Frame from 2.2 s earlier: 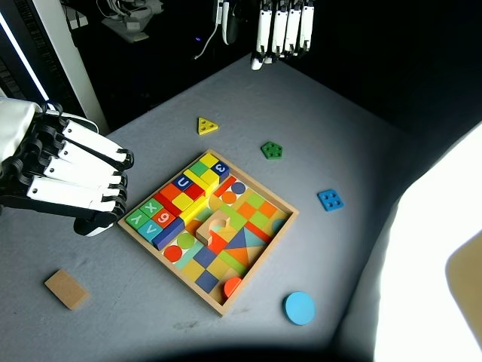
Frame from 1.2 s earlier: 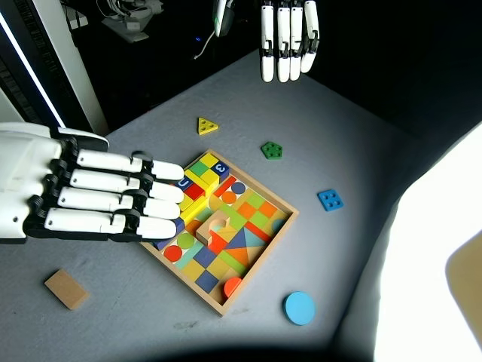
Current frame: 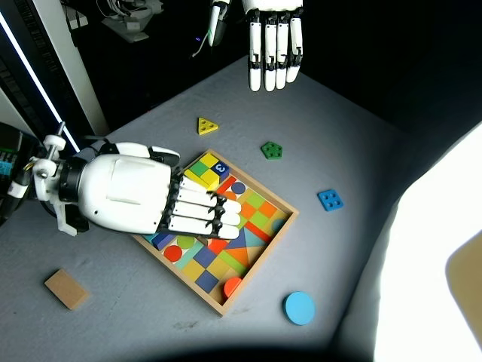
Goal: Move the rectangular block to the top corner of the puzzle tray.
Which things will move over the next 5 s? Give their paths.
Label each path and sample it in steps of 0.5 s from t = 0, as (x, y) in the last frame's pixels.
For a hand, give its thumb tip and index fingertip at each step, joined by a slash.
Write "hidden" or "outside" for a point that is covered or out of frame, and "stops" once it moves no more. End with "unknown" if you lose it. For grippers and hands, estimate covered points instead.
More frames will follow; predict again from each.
left robot hand: (178, 158)/(240, 207) (184, 162)/(241, 212) (185, 173)/(237, 222) (182, 175)/(232, 224) (187, 169)/(241, 221) (187, 171)/(242, 223) (190, 171)/(243, 222) (190, 178)/(242, 227) (190, 176)/(242, 225) (190, 175)/(242, 222) (191, 175)/(245, 221)

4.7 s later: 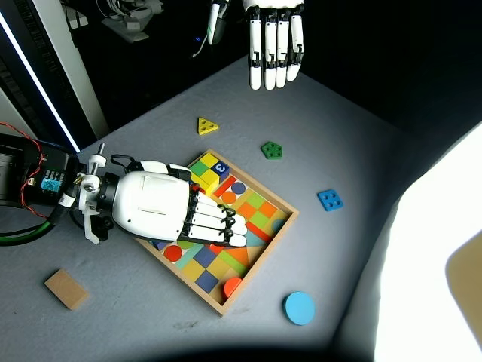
left robot hand: (191, 174)/(244, 221) (191, 175)/(246, 220) (191, 180)/(245, 231) (186, 176)/(238, 225) (183, 173)/(234, 219) (188, 168)/(242, 214) (188, 174)/(242, 220) (188, 179)/(241, 226) (188, 183)/(241, 232) (189, 188)/(240, 238) (194, 211)/(238, 260)

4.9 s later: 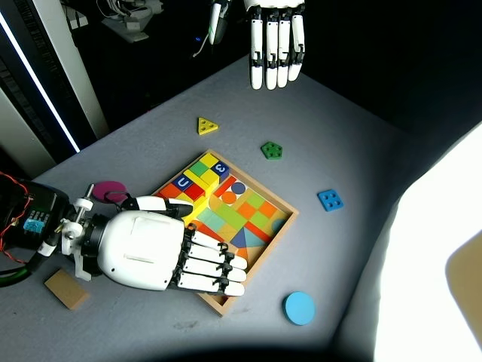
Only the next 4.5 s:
wooden arch block: (221, 258) (224, 271) (225, 275) (228, 277) (228, 275) (228, 265) (228, 266) (230, 278) stops
left robot hand: (193, 208)/(238, 258) (197, 222)/(237, 269) (201, 225)/(239, 273) (204, 225)/(242, 275) (206, 222)/(242, 271) (203, 216)/(242, 261) (202, 217)/(240, 262) (204, 232)/(240, 277) (209, 235)/(242, 281) (217, 237)/(255, 290)

